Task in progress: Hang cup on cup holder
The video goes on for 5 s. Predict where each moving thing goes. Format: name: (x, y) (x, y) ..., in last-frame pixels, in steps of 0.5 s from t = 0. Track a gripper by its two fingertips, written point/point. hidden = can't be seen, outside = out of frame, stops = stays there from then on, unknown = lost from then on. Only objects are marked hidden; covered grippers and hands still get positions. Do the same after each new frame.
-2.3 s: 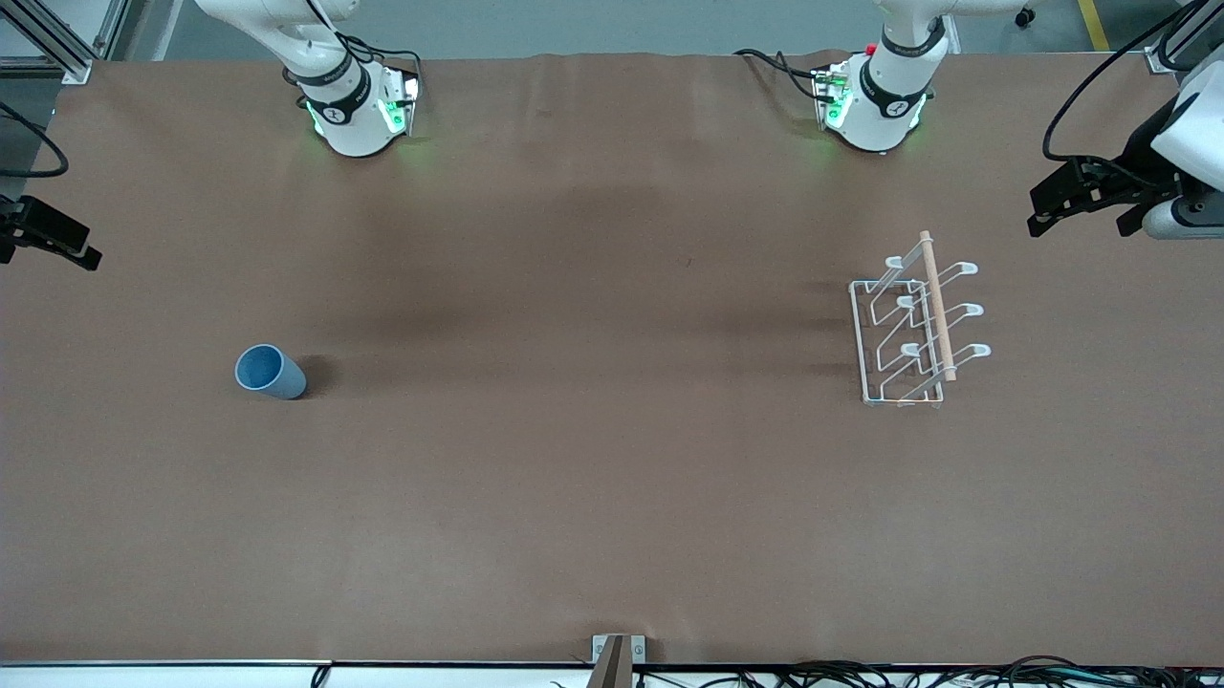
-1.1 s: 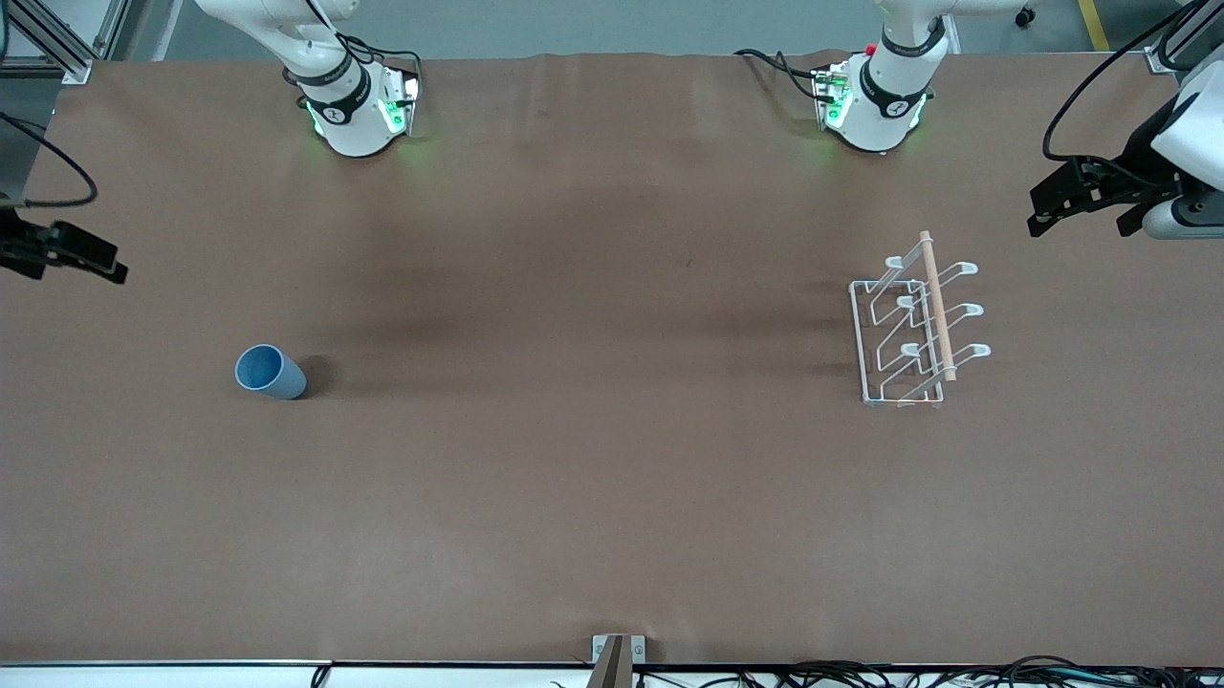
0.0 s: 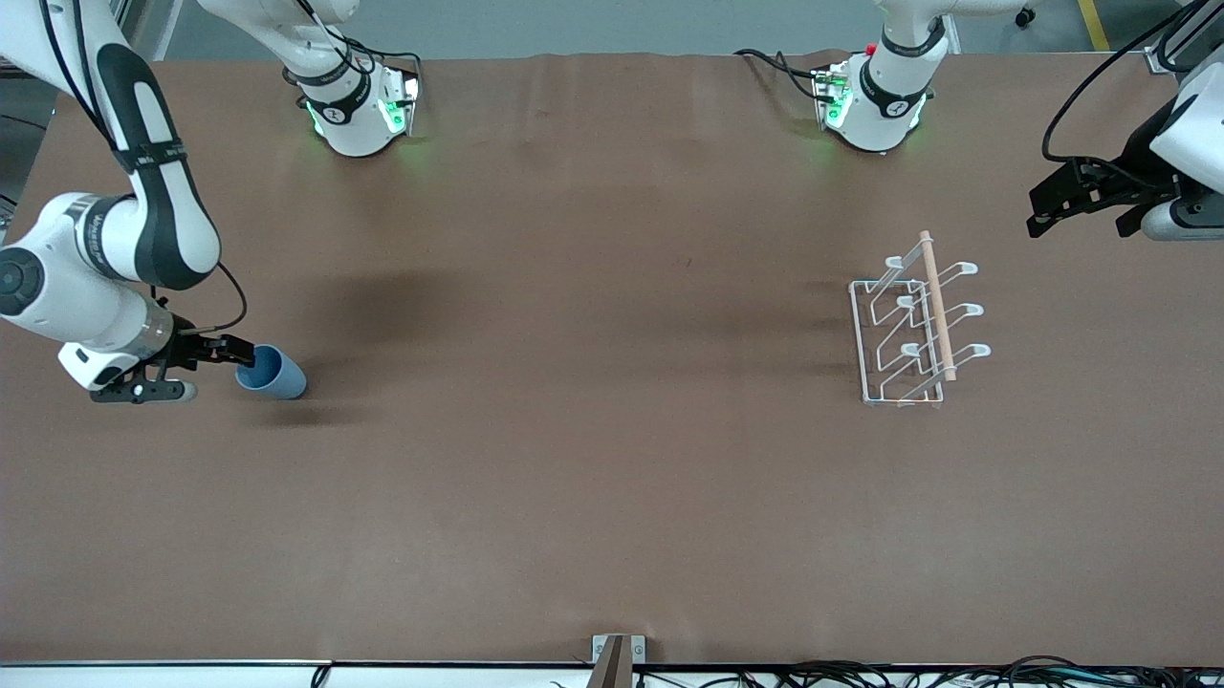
blue cup: (270, 371) (271, 372) (274, 374) (261, 375) (261, 374) (334, 361) (455, 330) (563, 301) (613, 288) stops
robot's left gripper: (1034, 231)/(1116, 230) (1032, 233)/(1114, 232) (1032, 234)/(1113, 233) (1032, 234)/(1113, 233) (1033, 234)/(1114, 233) (1033, 234)/(1115, 233) (1023, 230)/(1106, 240) (966, 223)/(1040, 259) (862, 245)/(914, 300) (771, 266)/(791, 330) (697, 241)/(695, 303)
robot's right gripper: (193, 363)/(246, 361) (216, 374)/(264, 372) (241, 374)/(252, 374) (239, 376)/(242, 376) (217, 378)/(220, 378) (304, 367)/(305, 367) (437, 334)/(438, 333) (558, 302)/(559, 301) (600, 296)/(600, 295) (603, 297)/(603, 296) (612, 296)/(612, 295)

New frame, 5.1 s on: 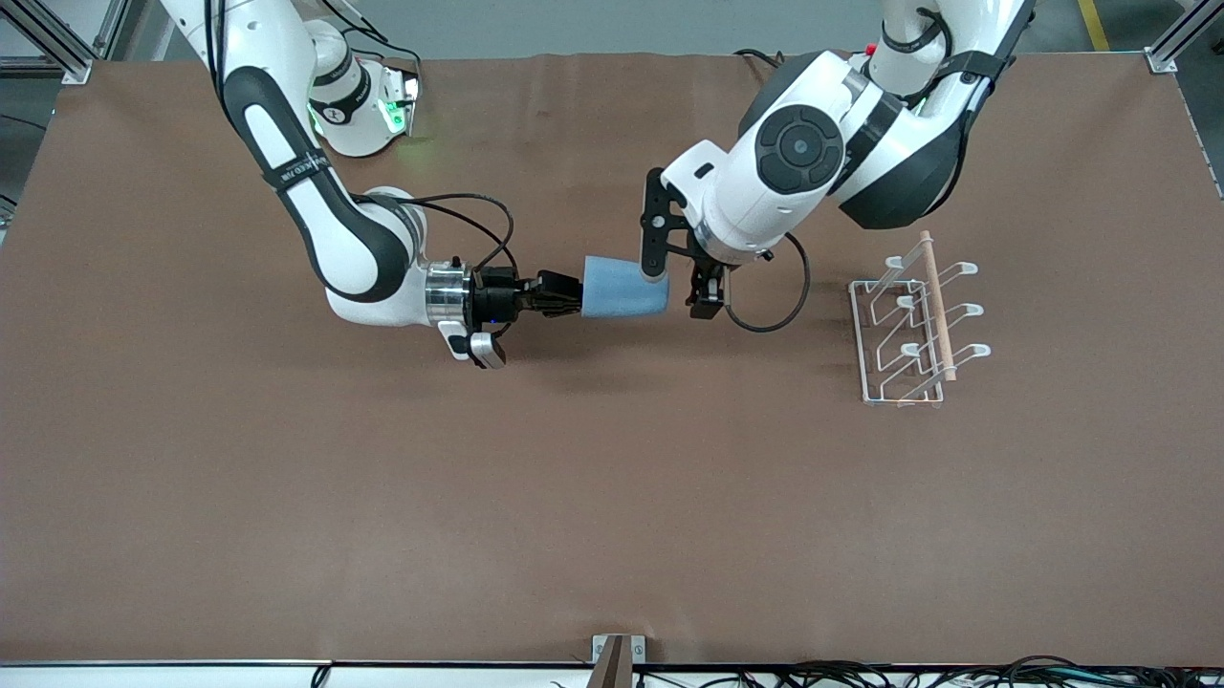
blue cup: (624, 289) (622, 292) (624, 290) (633, 283) (631, 286) (630, 289) (632, 291) (652, 293) (726, 287) (868, 273) (947, 274)
robot's left gripper: (694, 239)/(692, 301) (672, 244)/(668, 304) (667, 254)/(664, 314) (661, 268)/(659, 329) (642, 273)/(639, 332) (635, 275)/(633, 330) (635, 279)/(632, 324) (653, 286)/(650, 331) (729, 274)/(726, 320) (894, 244)/(901, 295) (968, 248)/(982, 298)
robot's right gripper: (612, 296)/(612, 295) (609, 298)/(609, 297) (606, 303)/(606, 303) (620, 291)/(620, 290) (618, 293)/(618, 292) (617, 295)/(617, 294) (617, 296)/(617, 295) (615, 297)/(616, 285) (506, 324)/(522, 308) (345, 356)/(388, 343) (187, 379)/(250, 369)

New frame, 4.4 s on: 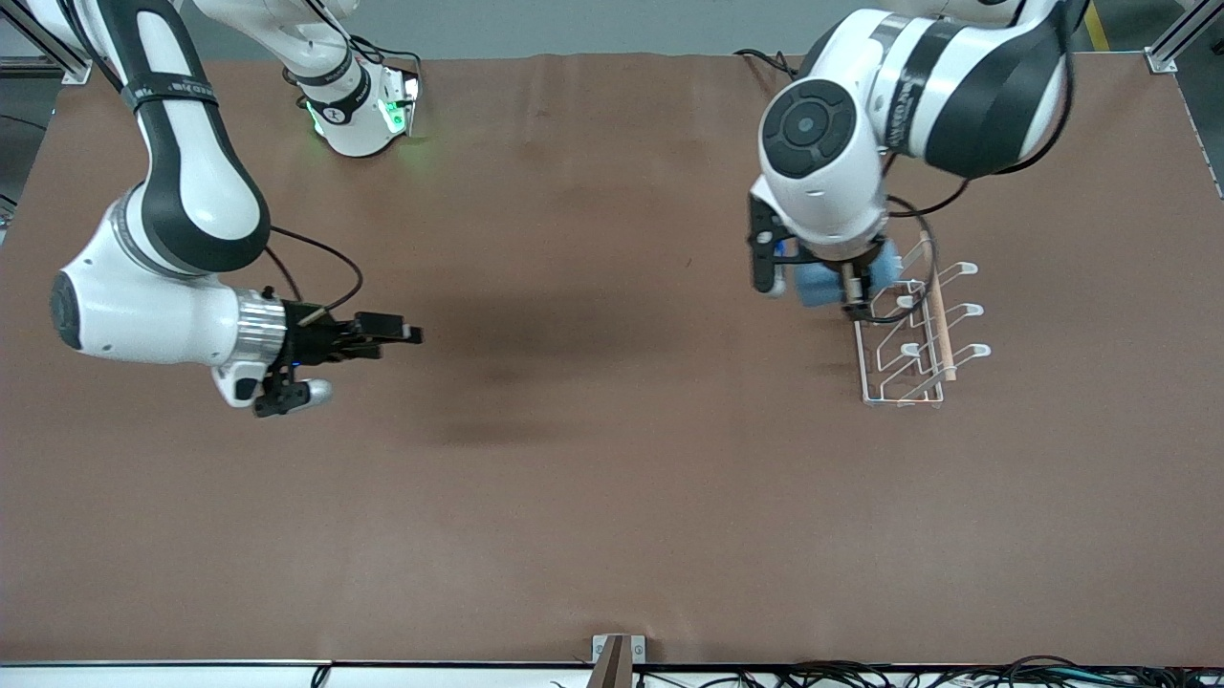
blue cup: (847, 273) (940, 270) (940, 306) (932, 347) (922, 346) (912, 345) (903, 346) (898, 354) (895, 359) (895, 359) hidden
robot's left gripper: (854, 252)/(858, 302) (957, 240)/(971, 290) (970, 288)/(981, 337) (951, 322)/(960, 368) (939, 321)/(946, 365) (932, 320)/(938, 362) (926, 319)/(933, 361) (928, 318)/(938, 360) (923, 310)/(939, 363) (936, 308)/(964, 361) (943, 312)/(1011, 335)
robot's right gripper: (382, 349)/(420, 335) (224, 374)/(281, 364) (60, 354)/(139, 353) outside/(62, 279) outside/(54, 265) outside/(76, 266) (10, 251)/(89, 263) stops

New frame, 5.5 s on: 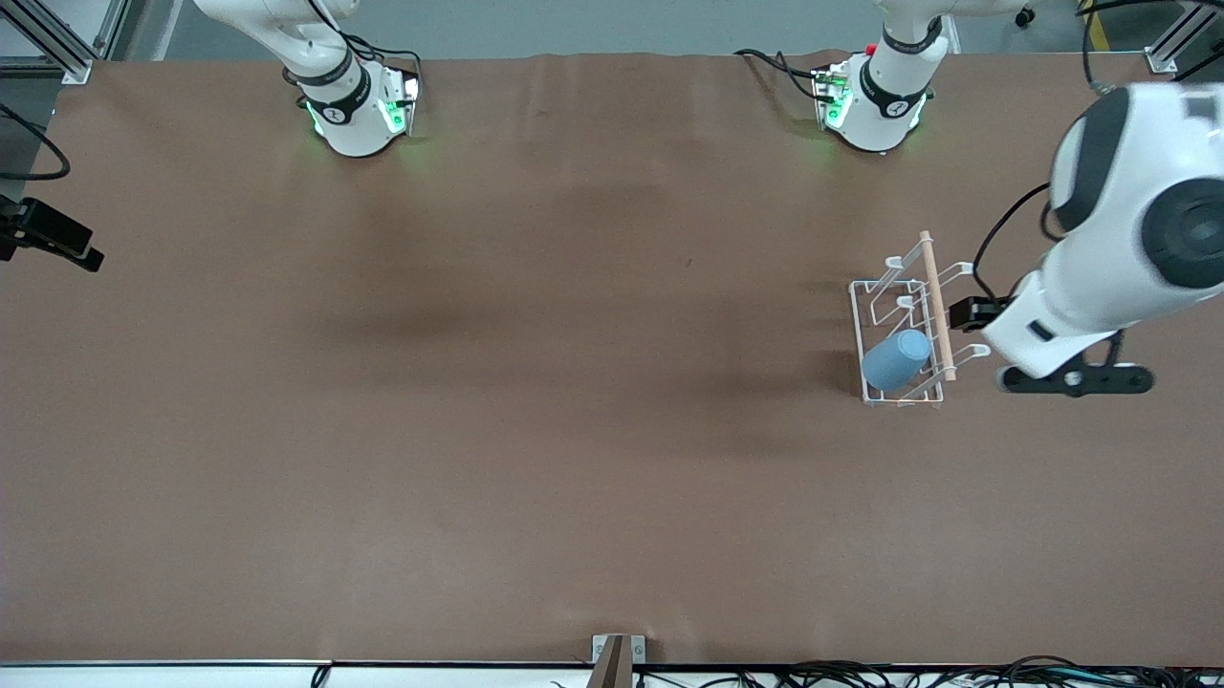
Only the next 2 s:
robot's left gripper: (968, 325)/(1048, 323) (1024, 280)/(1103, 272) (1029, 229)/(1108, 221) (1049, 243)/(1127, 237) (1030, 262)/(1109, 258)

